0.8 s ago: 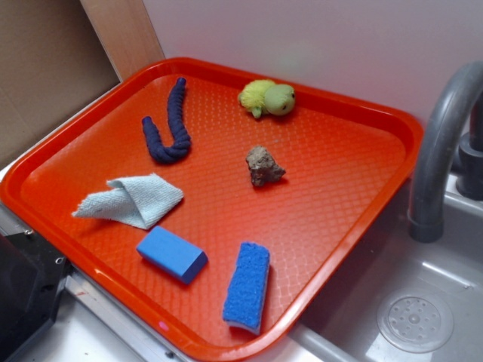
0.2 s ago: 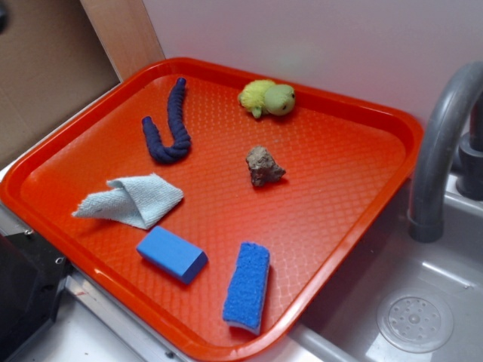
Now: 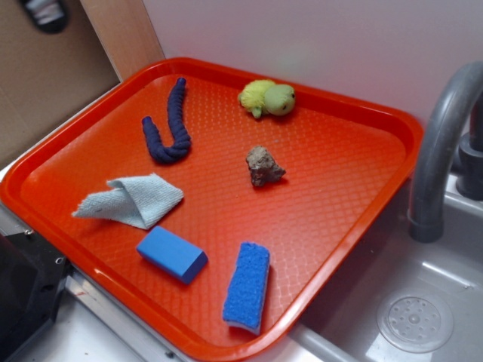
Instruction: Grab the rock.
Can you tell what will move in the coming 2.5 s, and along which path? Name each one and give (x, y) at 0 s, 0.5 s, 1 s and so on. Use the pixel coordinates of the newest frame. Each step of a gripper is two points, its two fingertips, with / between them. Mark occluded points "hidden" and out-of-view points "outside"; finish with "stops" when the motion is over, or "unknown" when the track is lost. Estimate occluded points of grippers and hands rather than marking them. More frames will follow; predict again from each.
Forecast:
brown rock: (264, 166) (264, 166) (264, 166) (265, 165) (268, 163) (214, 113)
robot's right gripper: outside/(64, 19) (205, 12)/(191, 66) (268, 119)/(229, 164) (276, 151)/(242, 193) (275, 153)/(257, 189) (191, 81)/(194, 118)

